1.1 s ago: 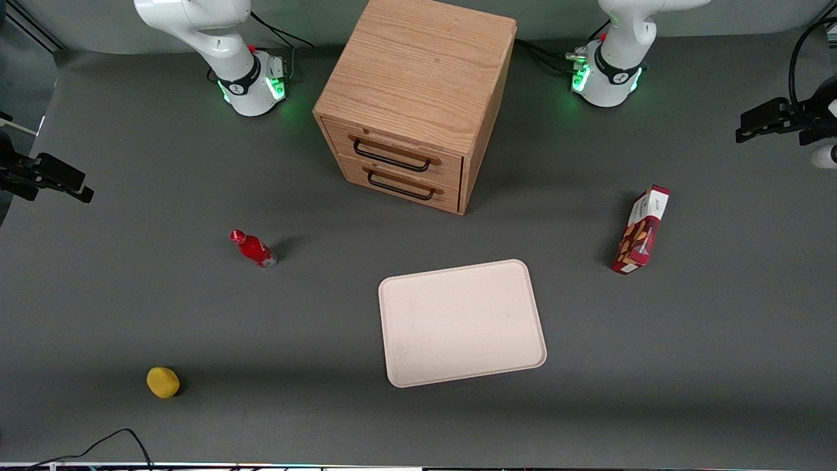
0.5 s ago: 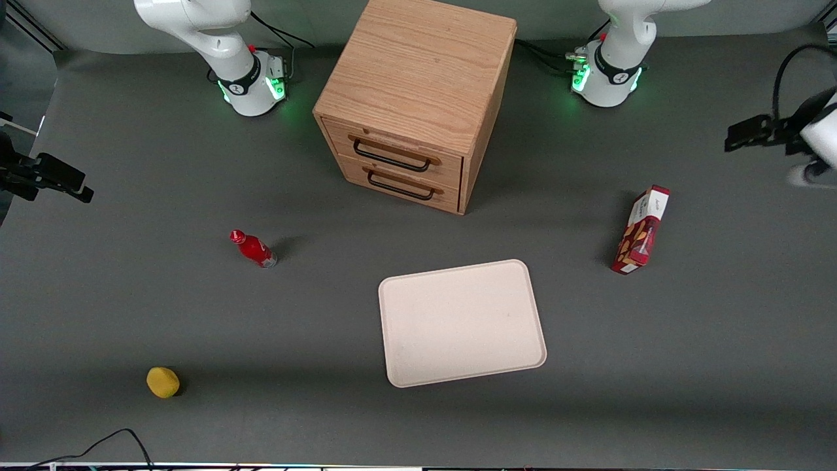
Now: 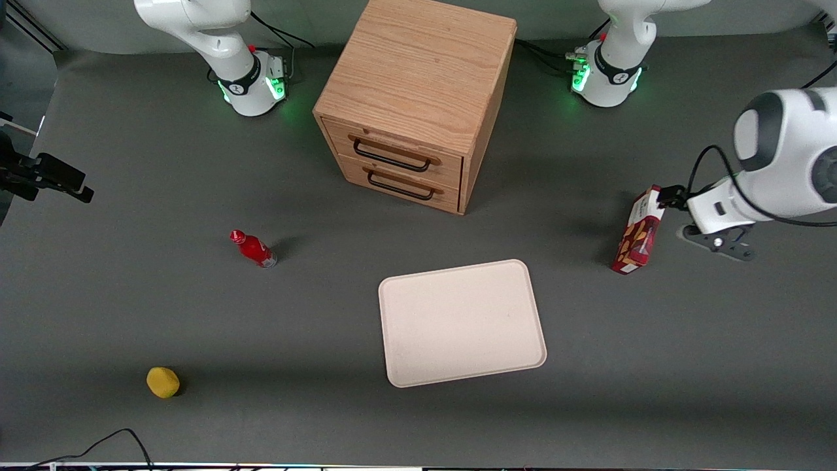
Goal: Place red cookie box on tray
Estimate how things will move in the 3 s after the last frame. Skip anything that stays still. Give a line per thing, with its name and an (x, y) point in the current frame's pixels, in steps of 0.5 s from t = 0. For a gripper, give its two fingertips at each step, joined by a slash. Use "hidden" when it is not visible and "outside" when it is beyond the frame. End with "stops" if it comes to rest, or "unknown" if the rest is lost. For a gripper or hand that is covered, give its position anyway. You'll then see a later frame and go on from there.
red cookie box: (641, 230) (641, 230) (643, 229) (601, 238) (556, 247) (530, 288) (524, 302)
right gripper: (649, 204)/(653, 190) (626, 223)/(641, 209) (631, 224)/(644, 213) (590, 236)/(602, 224) (544, 249)/(556, 236) (515, 288)/(526, 276) (531, 287)/(543, 274)

